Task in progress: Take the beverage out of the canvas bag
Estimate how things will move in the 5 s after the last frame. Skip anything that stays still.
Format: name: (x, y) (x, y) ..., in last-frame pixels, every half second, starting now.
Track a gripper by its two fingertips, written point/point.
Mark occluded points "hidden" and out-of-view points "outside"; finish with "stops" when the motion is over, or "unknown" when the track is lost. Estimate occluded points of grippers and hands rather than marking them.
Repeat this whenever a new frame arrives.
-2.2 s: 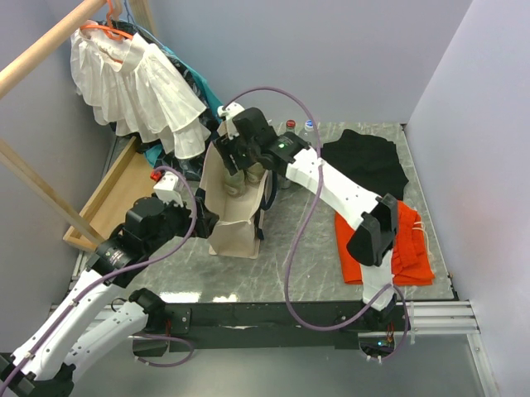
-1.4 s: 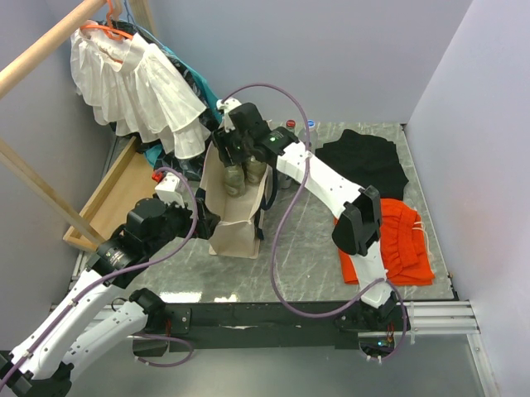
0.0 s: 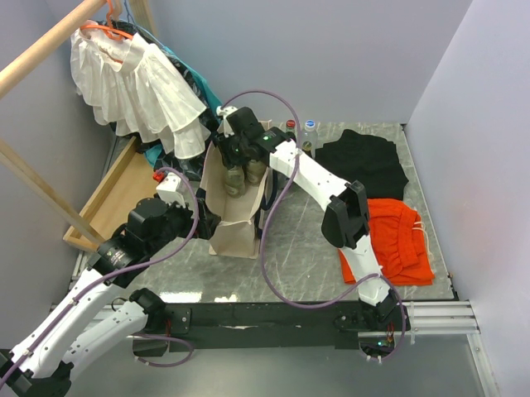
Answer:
clear glass bottle: (235, 179) (235, 179) (235, 179) (235, 180) (235, 181) (241, 181) (247, 179) (248, 175) (248, 169) (250, 165) (252, 161)
robot's right gripper: (225, 164)/(235, 159) (226, 169)/(237, 163) (228, 166)/(236, 163) (228, 167)/(235, 163) (229, 169)/(236, 165) (234, 171)/(240, 166) (239, 172)/(246, 167) (239, 163)/(246, 158) (237, 161)/(244, 156) (237, 153)/(245, 147) (240, 148)/(248, 142)

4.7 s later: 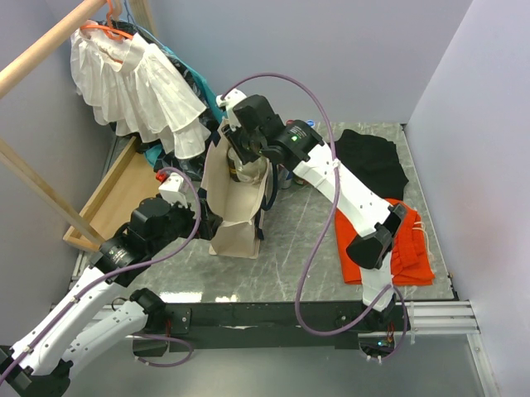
clear glass bottle: (250, 165) (254, 157) (261, 152) (271, 153) (292, 153) (311, 164) (311, 169) (309, 174) (308, 177) (305, 177) (302, 178)
robot's right gripper: (238, 152)/(246, 146) (244, 140)/(253, 134) (253, 134)/(262, 128) (261, 132)/(271, 126) (291, 132)/(301, 127) (308, 147)/(318, 144) (310, 153)/(320, 151) (307, 159)/(316, 158) (305, 163)/(313, 162) (302, 164)/(310, 163) (300, 165)/(308, 164)

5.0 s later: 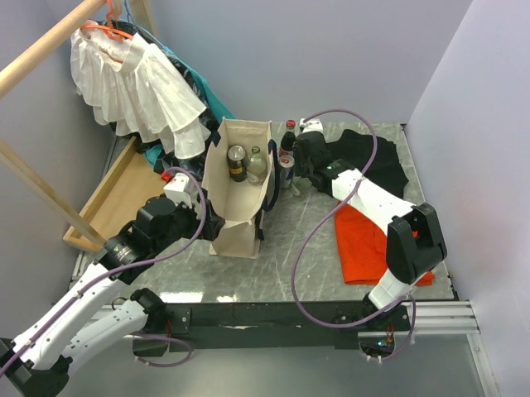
robot's right gripper: (300, 165)/(308, 164) (299, 165)/(307, 165) (298, 166)/(309, 165) (297, 159)/(314, 158) (272, 135)/(294, 130) (237, 149)/(255, 140) (231, 160)/(248, 151) (236, 164)/(253, 155) (245, 155)/(263, 149) stops

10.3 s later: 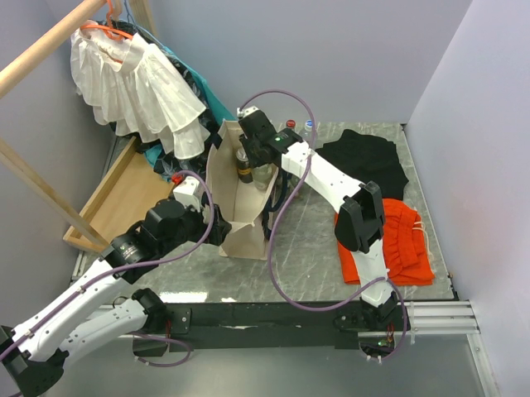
clear glass bottle: (262, 173) (261, 176) (259, 176) (259, 171) (260, 165) (263, 157) (268, 151) (282, 153) (300, 159) (316, 170) (313, 176)
robot's right gripper: (255, 161)/(263, 157) (255, 166)/(262, 162) (250, 164)/(257, 160) (249, 161)/(257, 157) (249, 150)/(257, 145) (253, 140)/(262, 135) (261, 132)/(270, 127) (277, 123)/(288, 118) (297, 135)/(308, 131) (312, 143)/(323, 140) (310, 155)/(320, 153)

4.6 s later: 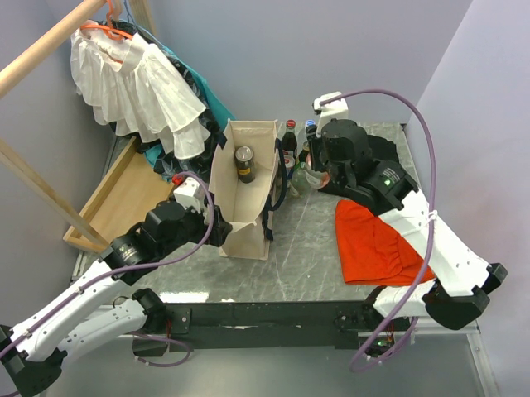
clear glass bottle: (317, 171) (311, 178) (305, 191) (298, 192) (292, 193) (289, 193) (286, 193) stops
robot's right gripper: (313, 146)/(324, 143) (308, 156)/(318, 154) (301, 174)/(310, 172) (293, 174)/(302, 171) (288, 178)/(296, 176) (286, 176)/(294, 174) (283, 180)/(291, 178) (280, 179)/(288, 177) (278, 179)/(286, 176) (276, 175)/(290, 171) (278, 169)/(293, 165)

